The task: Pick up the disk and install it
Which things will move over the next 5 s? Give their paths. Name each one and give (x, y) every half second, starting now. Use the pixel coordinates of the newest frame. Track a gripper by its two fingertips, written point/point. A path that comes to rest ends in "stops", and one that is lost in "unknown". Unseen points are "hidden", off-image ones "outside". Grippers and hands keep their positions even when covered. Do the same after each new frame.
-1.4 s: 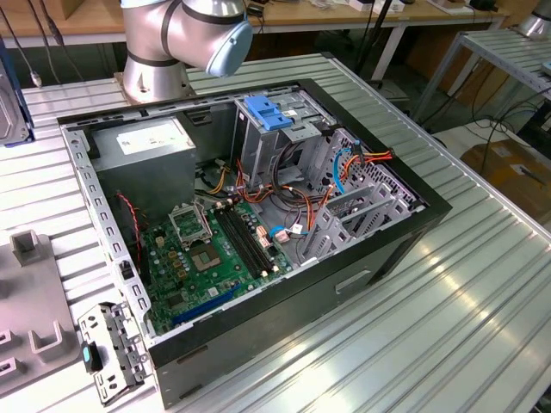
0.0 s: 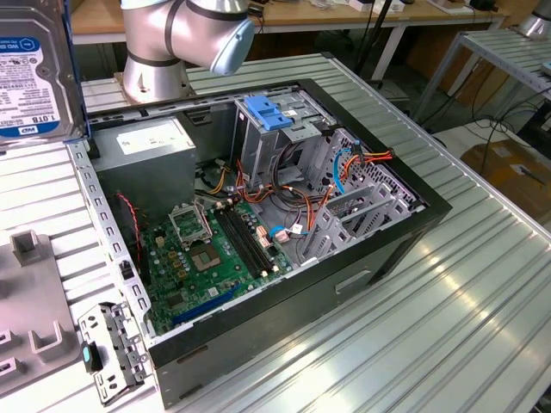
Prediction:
hard disk in blue caddy: (21, 69) (32, 69) (44, 69) (55, 70) (68, 69) (82, 68) (99, 68) (117, 67) (135, 66) (153, 65) (170, 64)
gripper: outside outside outside (4, 47)/(10, 65) (21, 46)/(27, 64) (39, 46)/(46, 63) (57, 45)/(64, 62) (79, 44)/(87, 61) (97, 43)/(106, 60) (112, 43)/(121, 59) (136, 42)/(145, 57)

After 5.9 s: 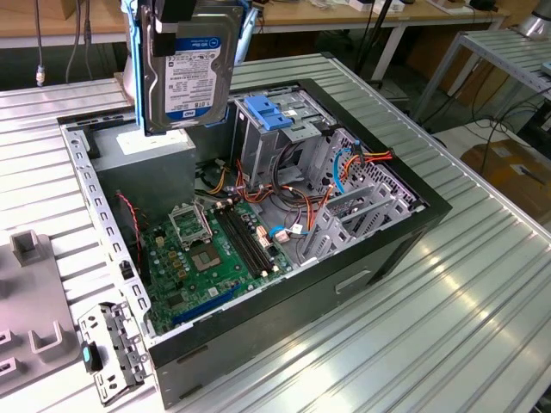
hard disk in blue caddy: (188, 63) (189, 64) (190, 66) (192, 68) (196, 72) (199, 76) (203, 79) (208, 80) (218, 81) (227, 79) (233, 80)
gripper: (155, 41)/(165, 57) (155, 41)/(165, 57) (157, 43)/(167, 58) (159, 46)/(169, 61) (162, 51)/(173, 66) (165, 55)/(176, 71) (168, 59)/(180, 75) (175, 60)/(187, 77) (184, 59)/(195, 76) (195, 58)/(206, 74) (202, 58)/(214, 74)

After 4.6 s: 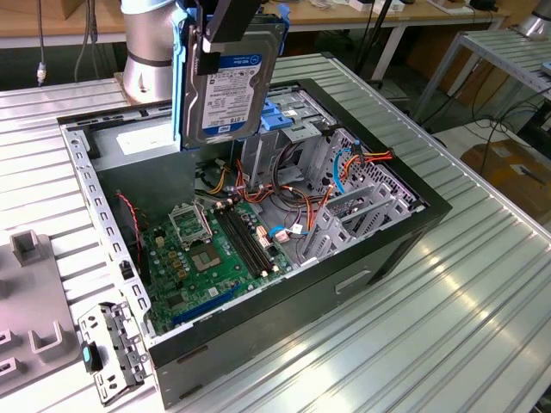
hard disk in blue caddy: (229, 79) (234, 81) (241, 86) (250, 95) (260, 105) (269, 114) (279, 124) (288, 122) (300, 120) (309, 119) (313, 121)
gripper: (197, 58)/(209, 74) (203, 58)/(215, 74) (207, 63)/(219, 79) (218, 77)/(231, 94) (228, 92)/(242, 110) (246, 103)/(260, 122) (251, 105)/(266, 124) (257, 104)/(272, 123) (272, 102)/(287, 119) (282, 100)/(296, 118) (285, 103)/(300, 120)

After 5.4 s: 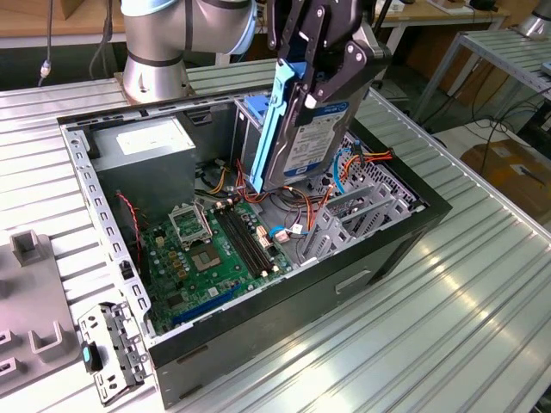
hard disk in blue caddy: (316, 123) (321, 129) (328, 133) (339, 133) (346, 133) (349, 133) (353, 132) (356, 132) (357, 133) (358, 134) (363, 136)
gripper: (288, 105)/(303, 123) (294, 112)/(310, 129) (300, 117)/(316, 135) (310, 116)/(326, 134) (325, 113)/(341, 130) (331, 112)/(347, 129) (333, 113)/(349, 129) (333, 113)/(349, 129) (333, 113)/(349, 129) (334, 114)/(350, 131) (337, 121)/(353, 137)

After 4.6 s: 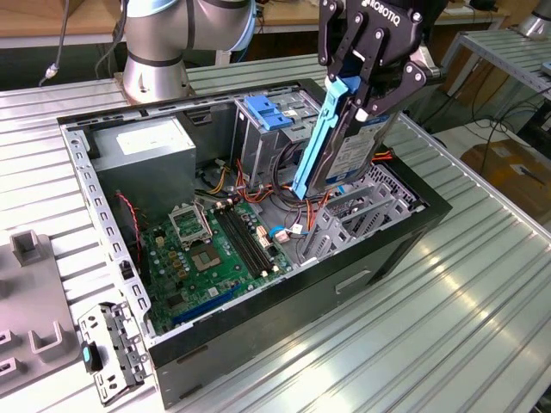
hard disk in blue caddy: (358, 134) (364, 137) (370, 139) (376, 141) (382, 142) (387, 140) (387, 140) (387, 140) (387, 140) (386, 143) (385, 146)
gripper: (334, 115)/(350, 132) (337, 122)/(353, 139) (345, 123)/(362, 140) (356, 123)/(372, 139) (363, 122)/(379, 137) (368, 121)/(384, 136) (368, 121)/(384, 136) (368, 120)/(385, 136) (369, 120)/(385, 136) (368, 124)/(384, 139) (367, 126)/(383, 142)

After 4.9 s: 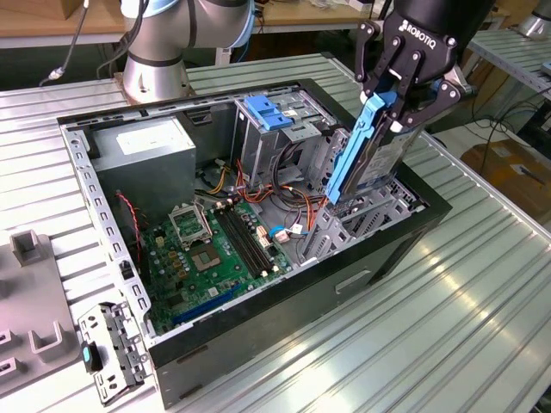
hard disk in blue caddy: (385, 145) (384, 150) (383, 154) (382, 157) (382, 159) (382, 161) (382, 162) (378, 170) (369, 185) (366, 190) (362, 199)
gripper: (367, 126)/(383, 141) (368, 130)/(384, 145) (367, 135)/(382, 150) (366, 138)/(381, 153) (366, 141)/(381, 156) (366, 143)/(381, 158) (366, 144)/(381, 159) (358, 160)/(372, 175) (350, 175)/(363, 190) stops

